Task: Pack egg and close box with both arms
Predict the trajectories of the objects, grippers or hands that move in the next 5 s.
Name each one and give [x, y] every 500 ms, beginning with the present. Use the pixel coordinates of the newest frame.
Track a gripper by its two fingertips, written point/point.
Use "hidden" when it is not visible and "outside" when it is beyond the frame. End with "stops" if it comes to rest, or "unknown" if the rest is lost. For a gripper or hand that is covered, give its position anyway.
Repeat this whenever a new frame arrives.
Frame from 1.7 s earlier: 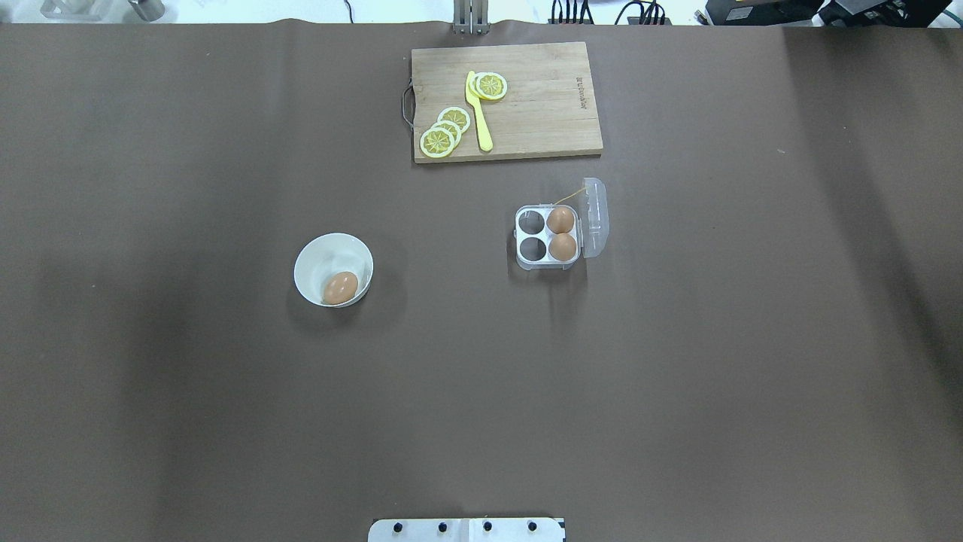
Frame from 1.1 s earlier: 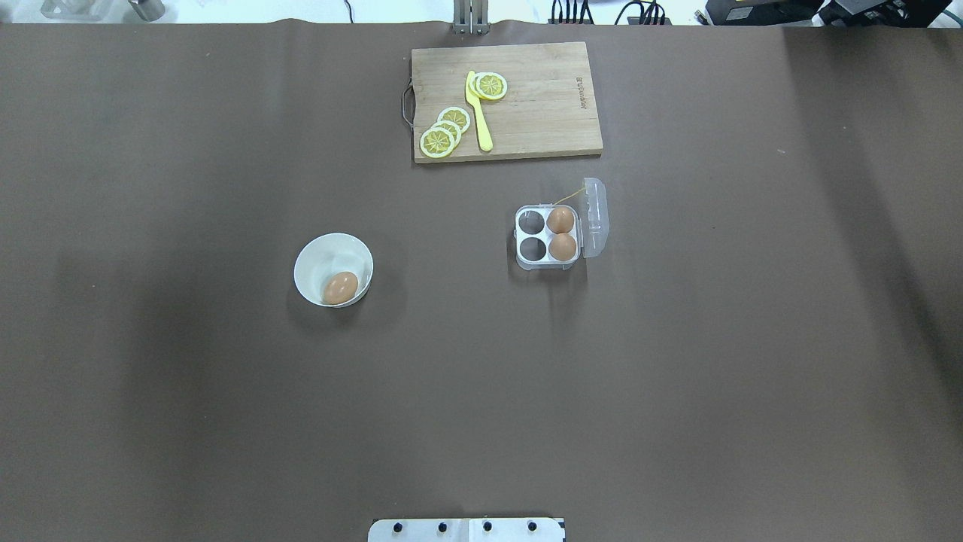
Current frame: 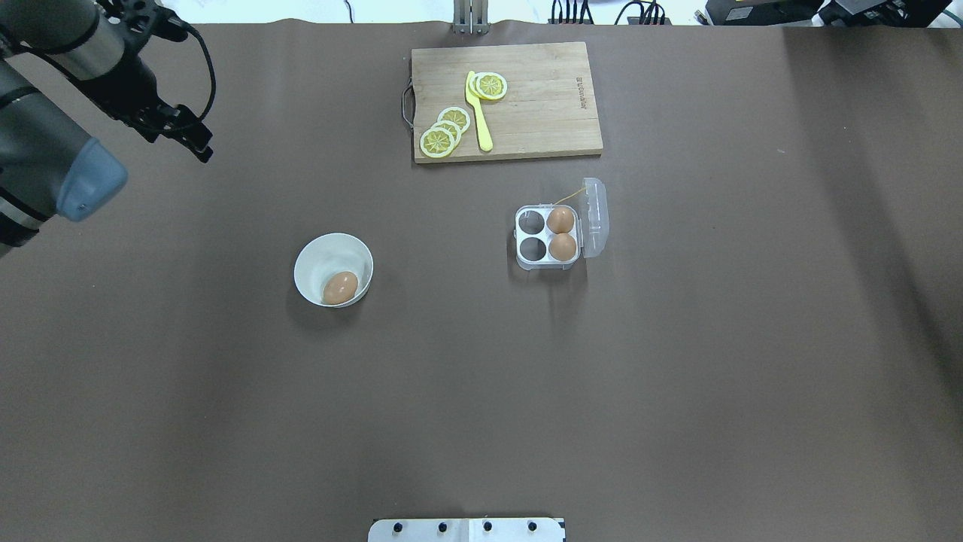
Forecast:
robot's left gripper: [159, 139]/[208, 158] [230, 193]/[276, 212] [283, 245]/[329, 260] [307, 264]/[349, 277] [312, 267]/[351, 280] [319, 264]/[357, 277] [321, 272]/[358, 284] [327, 282]/[361, 294] stops

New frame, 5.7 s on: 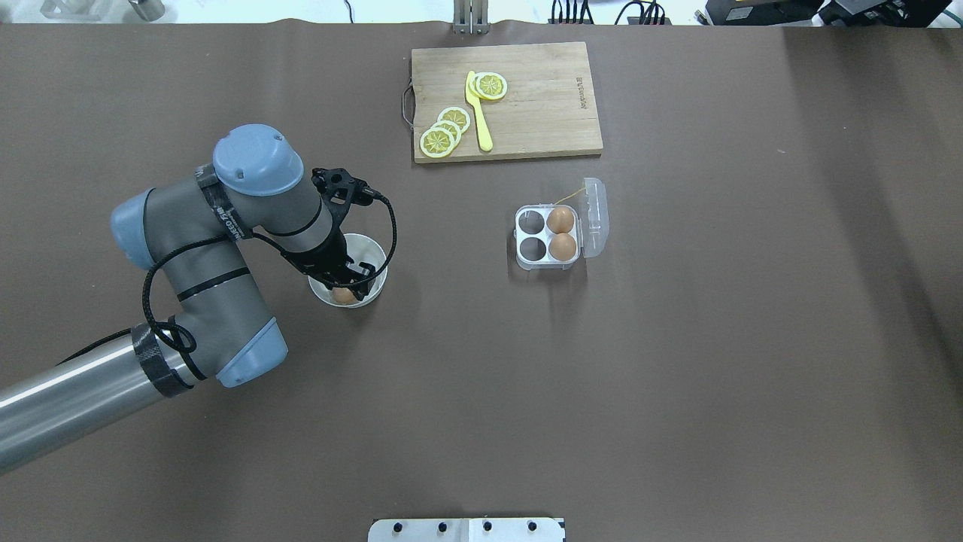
brown egg: [346, 291] [347, 286] [351, 258] [377, 219] [436, 179] [500, 161] [527, 161] [524, 164] [519, 160] [524, 166] [527, 183]
robot's left gripper: [334, 284]/[363, 294] [338, 284]/[362, 293] [341, 256]/[365, 264] [365, 217]/[389, 223] [429, 177]/[454, 177] [495, 168]/[521, 162] [518, 174]/[545, 167] [517, 176]/[543, 170] [511, 172]/[536, 165] [517, 177]/[543, 171] [517, 190]/[543, 185]

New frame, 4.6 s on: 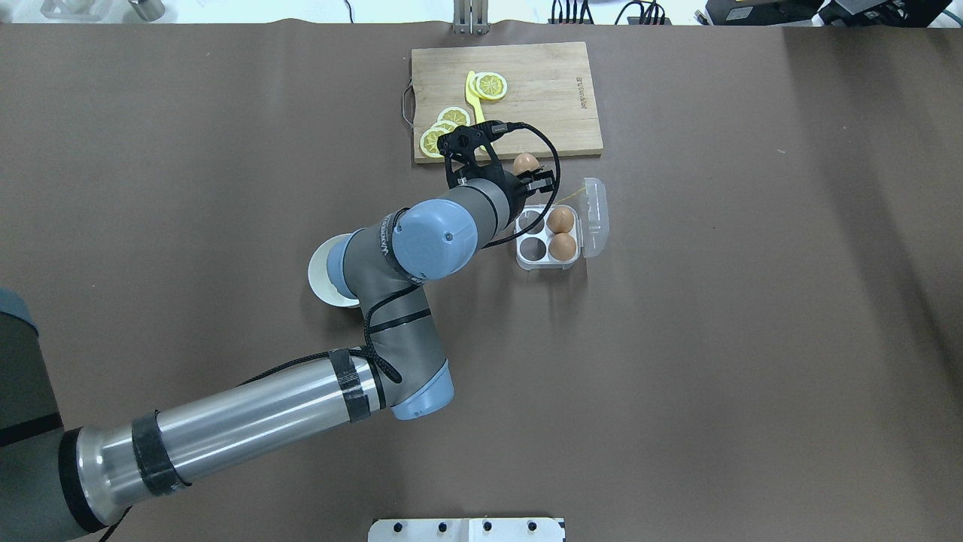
brown egg: [525, 167] [528, 187] [530, 212] [531, 220] stops
robot's left gripper: [517, 178]/[543, 172] [517, 192]/[543, 187] [507, 197]/[554, 187] [506, 196]/[557, 186] [478, 176]/[529, 169] [389, 130]/[438, 125] [260, 94]/[307, 97] [169, 88]/[213, 97] [122, 92]/[165, 107] stops
robot's right gripper: outside outside outside outside outside [956, 136]/outside [851, 154]/[901, 136] [722, 182]/[758, 161] [650, 197]/[675, 176] [626, 214]/[640, 200] [586, 216]/[598, 204]

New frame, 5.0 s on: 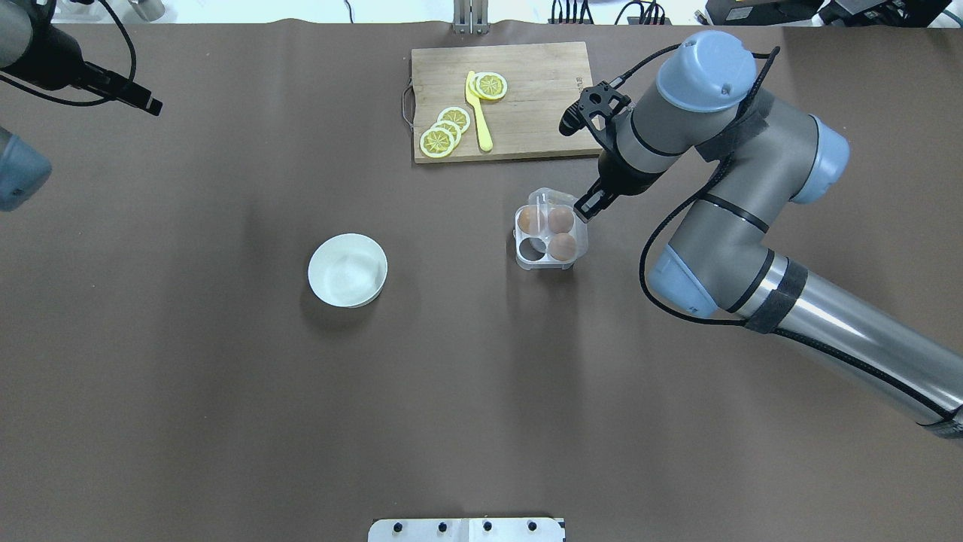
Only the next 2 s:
robot's left gripper: [116, 93]/[158, 109] [117, 94]/[159, 109] [90, 88]/[133, 102] outside/[38, 88] outside
robot's right gripper: [586, 216]/[598, 204] [596, 205]/[629, 178] [758, 178]/[804, 158] [857, 133]/[913, 124] [927, 104]/outside

